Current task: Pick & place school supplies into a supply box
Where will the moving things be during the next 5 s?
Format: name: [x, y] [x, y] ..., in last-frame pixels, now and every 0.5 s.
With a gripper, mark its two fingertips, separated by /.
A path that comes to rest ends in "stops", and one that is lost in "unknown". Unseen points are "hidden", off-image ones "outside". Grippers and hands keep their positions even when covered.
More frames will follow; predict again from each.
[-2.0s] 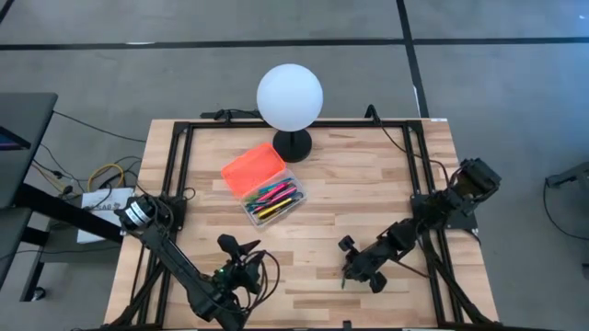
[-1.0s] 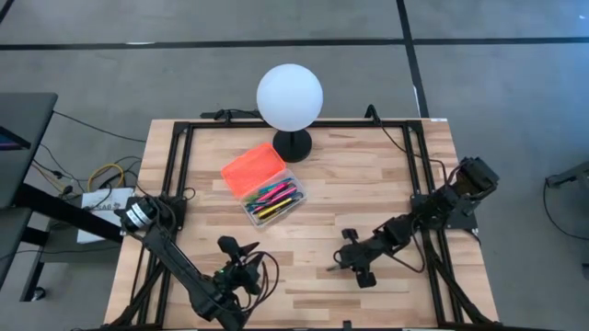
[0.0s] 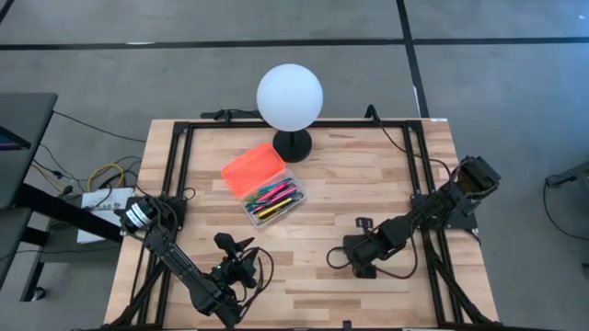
grey scissors: [354, 251] [354, 249] [354, 248] [354, 247] [354, 247] [354, 246] [354, 246] [354, 246] [347, 241] [324, 225] [302, 204]
robot's right gripper: [354, 251]/[354, 250] [352, 251]/[352, 247] [348, 251]/[347, 246] [349, 249]/[349, 244] [348, 246]/[348, 242] [348, 246]/[347, 241] [350, 243]/[349, 242] [349, 243]/[349, 242] [345, 241]/[345, 241] [320, 225]/[320, 225] [294, 208]/[294, 207]

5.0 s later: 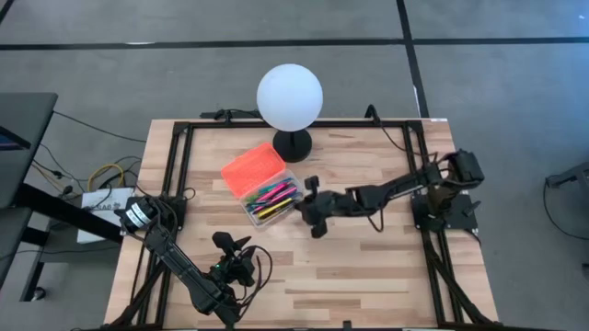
clear supply box with orange lid: [264, 185] [264, 185] [264, 185] [264, 185] [264, 185] [264, 185] [264, 185] [264, 188] [267, 198] [278, 209] [282, 220]
grey scissors: [302, 204] [289, 200] [286, 200] [284, 200] [284, 200] [283, 201] [283, 202] [283, 204] [286, 216] [296, 228] [302, 238]
robot's left gripper: [250, 236]/[254, 244] [251, 236]/[255, 244] [250, 236]/[254, 244] [251, 237]/[255, 245] [242, 228]/[247, 236] [238, 228]/[243, 235] stops
robot's right gripper: [294, 208]/[294, 207] [284, 203]/[284, 203] [281, 200]/[281, 199] [283, 199]/[282, 190] [279, 195]/[280, 187] [262, 200]/[263, 194] [266, 204]/[267, 198] [268, 210]/[269, 204] [273, 222]/[273, 216] [287, 236]/[285, 230] [296, 249]/[294, 243]

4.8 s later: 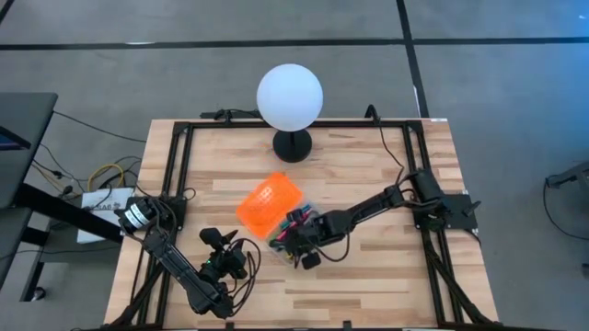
clear supply box with orange lid: [280, 216] [286, 227] [287, 229] stops
grey scissors: [299, 234] [307, 243] [309, 245] [312, 243] stops
robot's left gripper: [237, 230]/[242, 237] [237, 230]/[242, 237] [237, 230]/[242, 237] [238, 229]/[243, 236] [242, 229]/[247, 236] [246, 218]/[252, 225] [244, 211]/[250, 218] [234, 204]/[240, 211] [247, 218]/[253, 226] [280, 237]/[281, 246] [283, 225]/[281, 234]
robot's right gripper: [291, 244]/[289, 239] [299, 256]/[296, 251] [298, 255]/[295, 250] [308, 253]/[305, 247] [334, 240]/[334, 233] [338, 245]/[339, 238] [336, 256]/[336, 249] [331, 257]/[331, 251] stops

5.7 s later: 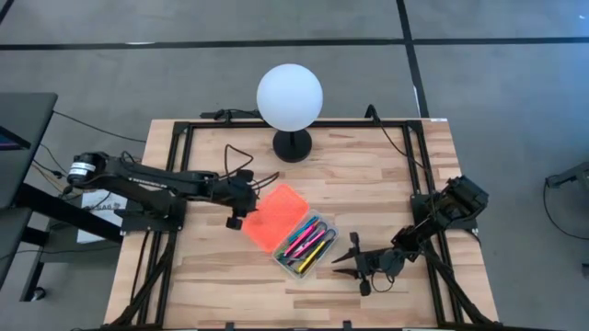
robot's left gripper: [261, 199]/[259, 208] [255, 193]/[254, 201] [256, 198]/[255, 206] [255, 201]/[254, 210] [251, 205]/[250, 213] [246, 207]/[244, 215] [250, 202]/[248, 211] [257, 204]/[255, 212] [260, 214]/[257, 222] [257, 221]/[254, 230] [263, 225]/[259, 234]
robot's right gripper: [333, 270]/[332, 264] [331, 266]/[330, 260] [331, 261]/[330, 255] [329, 257]/[328, 251] [325, 246]/[325, 240] [326, 245]/[326, 239] [326, 245]/[326, 239] [326, 244]/[327, 238] [326, 240]/[327, 235] [324, 238]/[325, 233] [323, 237]/[324, 231]

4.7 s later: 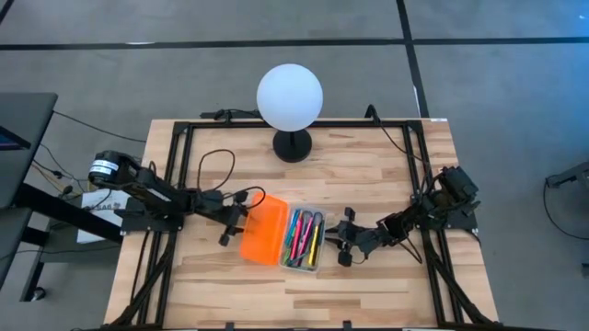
clear supply box with orange lid: [283, 233] [288, 233] [299, 236] [302, 236] stops
robot's left gripper: [259, 223]/[256, 232] [266, 226]/[262, 235] [280, 232]/[276, 241] [286, 237]/[282, 246] [287, 231]/[283, 240] stops
robot's right gripper: [323, 238]/[324, 232] [322, 237]/[324, 231] [320, 229]/[322, 224] [320, 227]/[322, 221] [322, 232]/[323, 226] [324, 241]/[325, 235] [325, 247]/[325, 241] [323, 253]/[323, 247] [323, 245]/[324, 239] [322, 232]/[323, 227] [321, 230]/[322, 224]

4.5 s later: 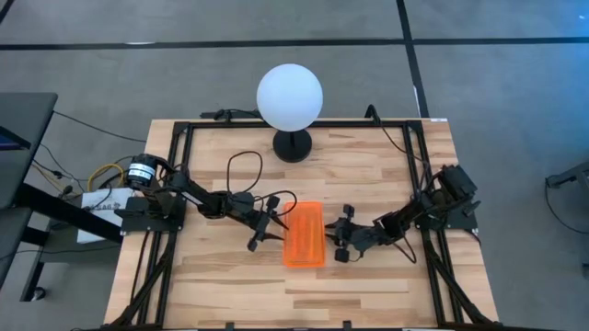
robot's left gripper: [288, 231]/[284, 240] [288, 231]/[284, 239] [295, 231]/[290, 240] [296, 229]/[292, 238] [297, 227]/[293, 236] [298, 222]/[295, 231] [298, 224]/[295, 232] [298, 223]/[295, 232] [298, 224]/[295, 232] [291, 224]/[288, 233] [290, 224]/[287, 233]

